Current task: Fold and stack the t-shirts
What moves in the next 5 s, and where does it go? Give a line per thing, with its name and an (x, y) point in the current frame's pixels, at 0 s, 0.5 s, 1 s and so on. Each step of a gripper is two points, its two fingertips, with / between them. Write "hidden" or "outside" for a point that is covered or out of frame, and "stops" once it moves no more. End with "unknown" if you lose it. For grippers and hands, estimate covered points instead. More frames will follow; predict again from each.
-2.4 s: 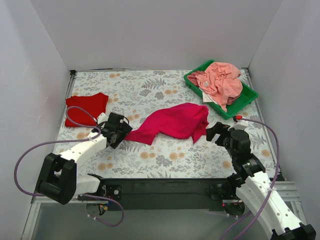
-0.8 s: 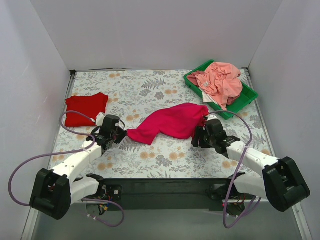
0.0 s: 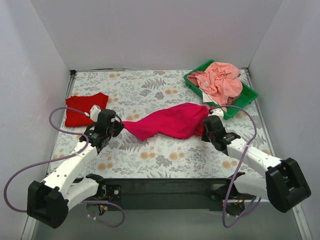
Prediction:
crimson t-shirt: (170, 121) (169, 118) (167, 114) (163, 106) (162, 89) (162, 72) (157, 57) (142, 105) (149, 133) (155, 147) (156, 152)
robot's left gripper: (122, 124)/(123, 123) (105, 97)/(105, 96) (76, 80)/(76, 79) (40, 57)/(40, 56) (66, 33)/(67, 32) (91, 28)/(92, 27) (50, 21)/(51, 20) (17, 48)/(18, 48) (62, 38)/(63, 38) (111, 88)/(124, 83) (109, 86)/(122, 78)
robot's right gripper: (205, 134)/(205, 134) (233, 107)/(233, 107) (262, 82)/(262, 82) (289, 68)/(289, 68) (264, 60)/(264, 60) (227, 51)/(227, 51) (257, 49)/(257, 49) (268, 73)/(268, 73) (242, 71)/(242, 71) (203, 104)/(218, 103) (202, 95)/(219, 94)

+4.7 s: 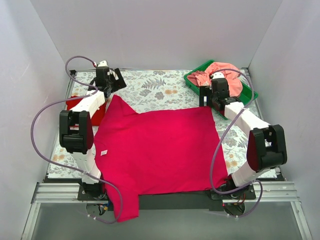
crimson t-shirt: (156, 152) (156, 152) (155, 152) (155, 152) (155, 152) (157, 152) (157, 151) (156, 151) (156, 149) (156, 140) (156, 138)
robot's left gripper: (110, 88)/(124, 83) (111, 93)/(124, 85) (123, 117)/(135, 109) (123, 116)/(135, 108) (128, 111)/(132, 108) (130, 94)/(135, 90) (118, 105)/(131, 97) (115, 123)/(128, 113) (118, 117)/(131, 109) (122, 105)/(135, 98) (123, 103)/(136, 95)
robot's right gripper: (202, 101)/(218, 100) (199, 103)/(215, 101) (190, 123)/(204, 121) (190, 128)/(204, 128) (191, 128)/(204, 128) (191, 128)/(204, 128) (193, 127)/(207, 127) (191, 117)/(205, 115) (193, 113)/(207, 111) (195, 109)/(210, 108) (196, 108)/(210, 106)

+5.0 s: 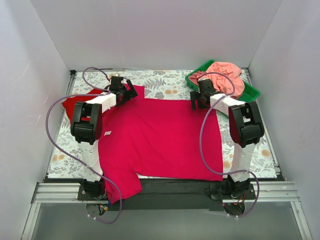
robot's left gripper: (123, 103)/(136, 95) (120, 100)/(134, 93) (115, 80)/(128, 74) (115, 86)/(123, 83) (118, 86)/(119, 86) (114, 91)/(115, 91) (116, 92)/(117, 92) (116, 92)/(117, 91) (116, 92)/(117, 92) (116, 91)/(117, 91) (117, 89)/(117, 89)
robot's right gripper: (196, 108)/(210, 106) (196, 103)/(211, 101) (198, 105)/(213, 104) (202, 117)/(218, 117) (204, 118)/(220, 118) (193, 108)/(209, 111) (188, 96)/(202, 100) (194, 98)/(207, 102) (198, 101)/(209, 104) (205, 105)/(208, 105) (206, 105)/(206, 105)

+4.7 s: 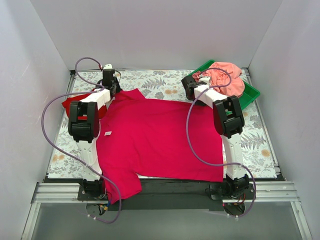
crimson t-shirt: (155, 140) (155, 141) (155, 146) (155, 149) stops
robot's left gripper: (116, 89)/(117, 88) (117, 90)/(117, 89) (115, 105)/(115, 105) (109, 117)/(110, 116) (104, 123)/(104, 122) (104, 131)/(105, 130) (101, 144)/(104, 137) (101, 146)/(106, 131) (112, 132)/(121, 118) (115, 125)/(125, 114) (113, 122)/(123, 110)
robot's right gripper: (207, 105)/(207, 105) (204, 108)/(204, 108) (207, 115)/(207, 115) (208, 123)/(208, 123) (208, 124)/(208, 124) (209, 126)/(209, 126) (209, 132)/(211, 132) (209, 136)/(222, 140) (207, 127)/(216, 130) (209, 125)/(210, 125) (215, 120)/(216, 121)

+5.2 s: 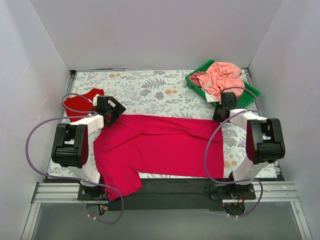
crimson t-shirt: (155, 149) (155, 149) (156, 145) (157, 139) stops
robot's left gripper: (114, 121)/(124, 109) (115, 121)/(125, 111) (115, 121)/(126, 110) (118, 111)/(129, 101) (114, 113)/(127, 103) (110, 118)/(121, 111) (113, 116)/(117, 114) (116, 118)/(117, 117) (111, 113)/(114, 111) (109, 118)/(122, 110) (122, 121)/(135, 114)
robot's right gripper: (214, 119)/(215, 119) (211, 121)/(213, 121) (210, 120)/(211, 120) (211, 113)/(212, 113) (209, 110)/(212, 110) (214, 124)/(230, 129) (220, 124)/(236, 130) (220, 125)/(236, 132) stops

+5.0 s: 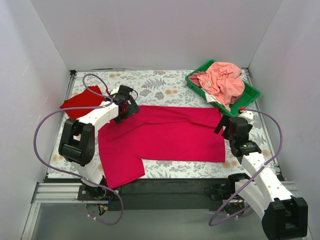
robot's left gripper: (122, 121)/(135, 113) (123, 124)/(130, 119) (124, 125)/(127, 124) (126, 124)/(126, 124) (127, 125)/(127, 125) (127, 134)/(128, 134) (128, 144)/(131, 142) (123, 136)/(138, 128) (125, 131)/(133, 125) (130, 131)/(131, 130) (135, 134)/(135, 134)

